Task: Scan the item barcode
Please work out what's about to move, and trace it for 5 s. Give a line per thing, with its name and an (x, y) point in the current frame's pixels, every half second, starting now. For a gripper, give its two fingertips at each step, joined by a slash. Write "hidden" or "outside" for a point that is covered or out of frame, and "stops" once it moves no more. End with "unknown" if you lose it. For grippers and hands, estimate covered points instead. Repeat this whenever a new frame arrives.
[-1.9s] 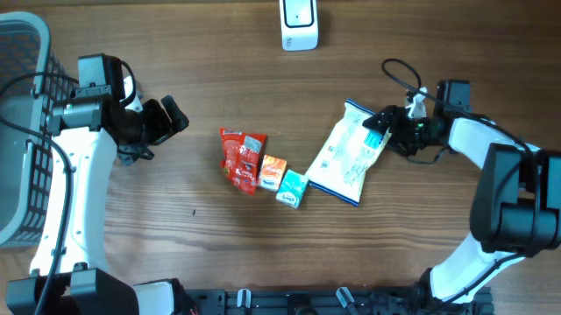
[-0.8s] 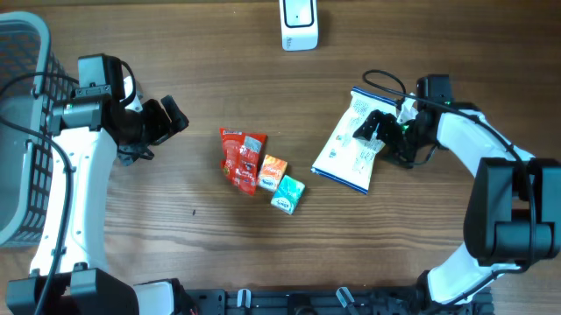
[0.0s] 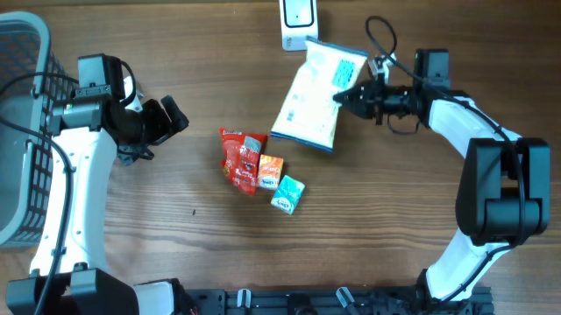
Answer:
large white and yellow snack bag: (318, 94) (333, 73) (319, 135) (319, 135) (319, 135) (318, 137) (313, 139) (300, 119) (292, 31) (333, 8) (488, 78)
robot's right gripper: (334, 99)/(334, 99) (342, 60)/(342, 60) (342, 60)/(342, 60) (360, 68)/(379, 88) (321, 97)/(353, 86) (318, 128)/(344, 116) (315, 132)/(330, 127) (325, 99)/(326, 99) (315, 25)/(315, 26) (332, 8)/(332, 9) (526, 91)/(526, 91)

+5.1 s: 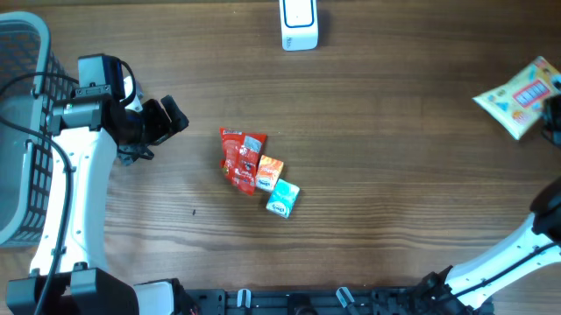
large white and yellow snack bag: (524, 96) (535, 105) (543, 112) stops
teal tissue pack: (282, 199) (282, 199) (282, 199) (282, 199) (282, 199) (300, 196) (330, 195) (330, 195) (330, 195) (322, 188) (309, 176)
robot's right gripper: (549, 110)/(549, 110) outside (283, 139)/(316, 135) (284, 175)/(325, 178) (275, 199)/(276, 199) (316, 192)/(316, 192) (330, 184)/(365, 184) (344, 183)/(366, 191) (338, 191)/(345, 199) (333, 192)/(339, 199) (325, 170)/(326, 171)

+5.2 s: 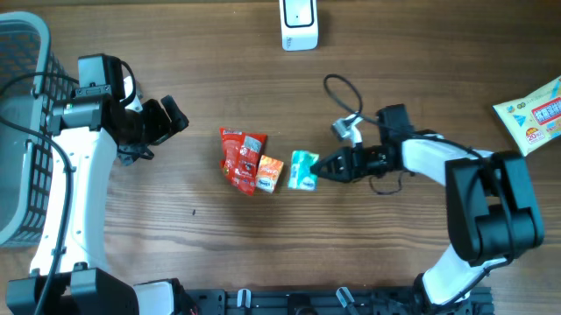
teal tissue pack: (303, 171) (305, 129) (326, 60) (327, 73) (347, 58) (350, 9) hidden hidden hidden (558, 103) (558, 103)
robot's right gripper: (312, 170)/(312, 170) (266, 169)/(266, 169) (334, 66)/(334, 67) (336, 76)/(335, 76) (353, 63)/(353, 63) (358, 12)/(360, 12) outside (473, 54)/(474, 54) (519, 91)/(556, 111) (335, 63)/(380, 69) (259, 169)/(259, 169)

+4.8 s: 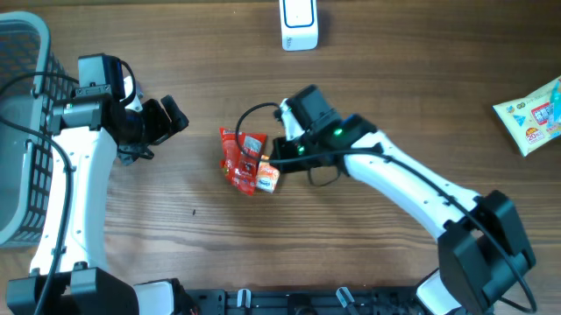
orange tissue pack: (267, 174) (270, 175) hidden hidden hidden hidden (317, 174) (295, 174) (266, 181) (270, 198) hidden
robot's right gripper: (272, 159)/(279, 158) (264, 178)/(264, 178) (316, 146)/(330, 147) (306, 175)/(319, 169) (294, 181)/(309, 172) (313, 177)/(313, 176) (294, 176)/(320, 164) (305, 175)/(306, 175) (276, 196)/(277, 196) (336, 191)/(341, 193) (259, 214)/(282, 194)

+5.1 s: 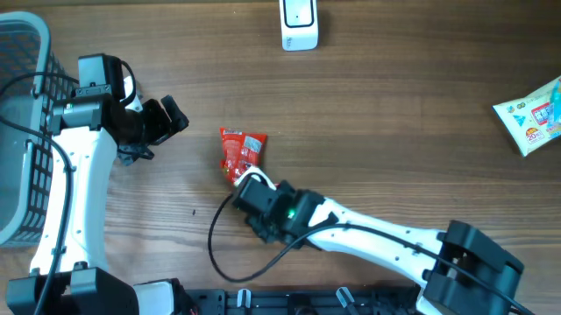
orange tissue pack: hidden hidden (314, 186) (343, 182) (315, 185) (290, 190) (308, 193) (307, 195) (308, 199) (306, 200) (308, 162)
robot's right gripper: (257, 218)/(279, 196) (258, 207)/(270, 189) (315, 171)/(341, 152) (328, 183)/(350, 179) (309, 172)/(313, 171) (295, 195)/(297, 196) (330, 173)/(355, 176) (304, 187)/(312, 184) (313, 191)/(313, 191) (308, 197)/(323, 195) (312, 198)/(313, 198)

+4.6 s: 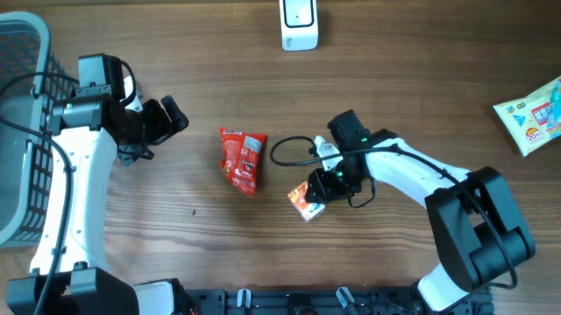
orange tissue pack: (306, 200) (309, 153) (312, 105) (310, 96) (307, 97) hidden hidden hidden hidden (544, 108) (544, 108)
robot's right gripper: (307, 199)/(320, 197) (310, 186)/(311, 186) (311, 112)/(311, 112) (336, 83)/(336, 84) (307, 87)/(307, 87) (333, 0)/(334, 0) outside outside (506, 68)/(550, 80) (258, 128)/(269, 128) (234, 159)/(235, 159)

